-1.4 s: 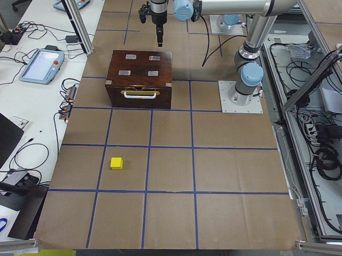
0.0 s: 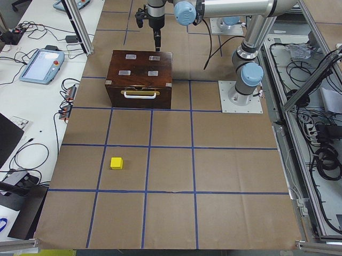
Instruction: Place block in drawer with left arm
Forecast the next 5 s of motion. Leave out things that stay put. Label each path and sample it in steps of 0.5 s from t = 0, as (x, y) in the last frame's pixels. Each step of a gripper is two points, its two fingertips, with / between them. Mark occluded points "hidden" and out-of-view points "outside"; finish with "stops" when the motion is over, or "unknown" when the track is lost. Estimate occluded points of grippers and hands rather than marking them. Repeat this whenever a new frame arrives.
robot's left gripper: (158, 51)/(157, 41) (155, 67)/(154, 55) (155, 91)/(156, 77) (151, 103)/(151, 87) (146, 106)/(146, 90) (146, 107)/(147, 90) (146, 108)/(147, 92) (145, 111)/(146, 95) (145, 113)/(146, 97) (144, 114)/(145, 99) (144, 116)/(145, 101)

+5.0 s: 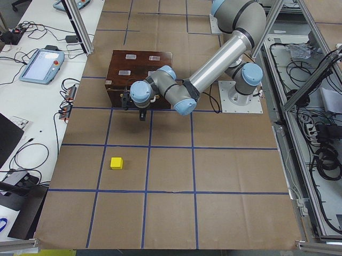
wooden drawer with white handle: (139, 97) (139, 98) (138, 99) (138, 100) (138, 102) (138, 103) stops
robot's left gripper: (144, 116)/(145, 101) (143, 119)/(144, 103) (143, 121)/(145, 106) (144, 127)/(145, 112) (144, 130)/(144, 114) (144, 134)/(145, 118) (145, 136)/(145, 120) (144, 135)/(145, 119) (144, 133)/(145, 117) stops

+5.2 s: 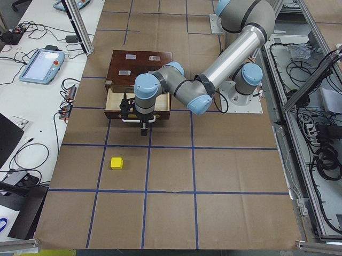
yellow block: (116, 163) (116, 163) (116, 163) (116, 163) (116, 163) (116, 163) (116, 163) (118, 153) (127, 129) (135, 104) (137, 99)
robot's left gripper: (144, 133)/(144, 117) (134, 145)/(134, 127) (116, 165)/(118, 146) (112, 172)/(113, 154) (114, 169)/(116, 152) (115, 169)/(116, 155) (115, 169)/(116, 159) (114, 164)/(115, 154) (126, 145)/(126, 135) (135, 112)/(134, 103) (138, 98)/(136, 90)

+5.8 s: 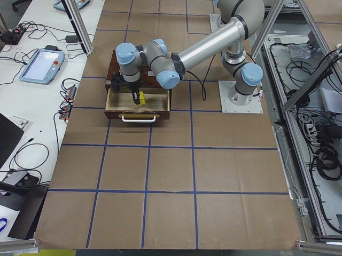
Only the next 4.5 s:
robot's left gripper: (138, 104)/(137, 96) (138, 107)/(137, 94) (139, 103)/(138, 90) (144, 102)/(143, 88) (154, 81)/(153, 68) (159, 52)/(158, 40) (161, 43)/(160, 31) (163, 43)/(163, 32) (164, 44)/(164, 33) (163, 45)/(164, 34)

